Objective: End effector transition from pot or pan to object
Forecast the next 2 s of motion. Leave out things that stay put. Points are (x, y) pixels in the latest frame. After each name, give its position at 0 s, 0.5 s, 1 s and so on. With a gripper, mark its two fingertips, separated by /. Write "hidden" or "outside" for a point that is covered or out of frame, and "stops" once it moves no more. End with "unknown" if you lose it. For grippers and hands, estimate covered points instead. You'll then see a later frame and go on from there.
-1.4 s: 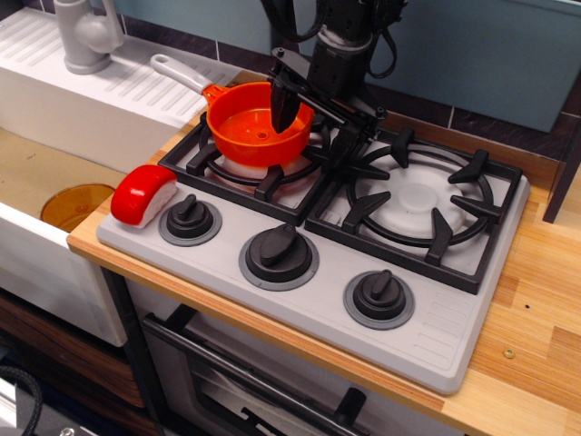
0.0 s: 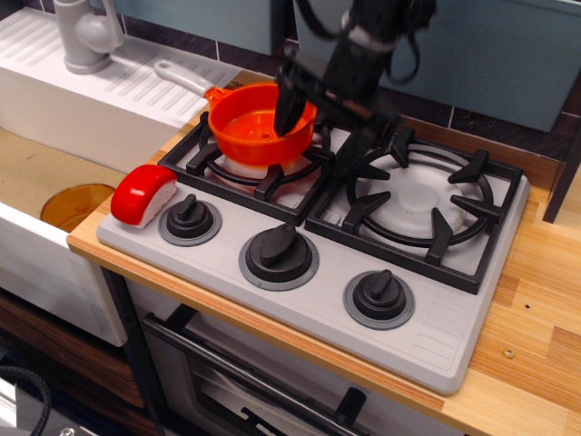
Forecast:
black robot gripper: (281, 134)/(340, 177) (239, 119)/(296, 164) (179, 118)/(233, 164) (125, 143)/(177, 187) (93, 170)/(143, 211)

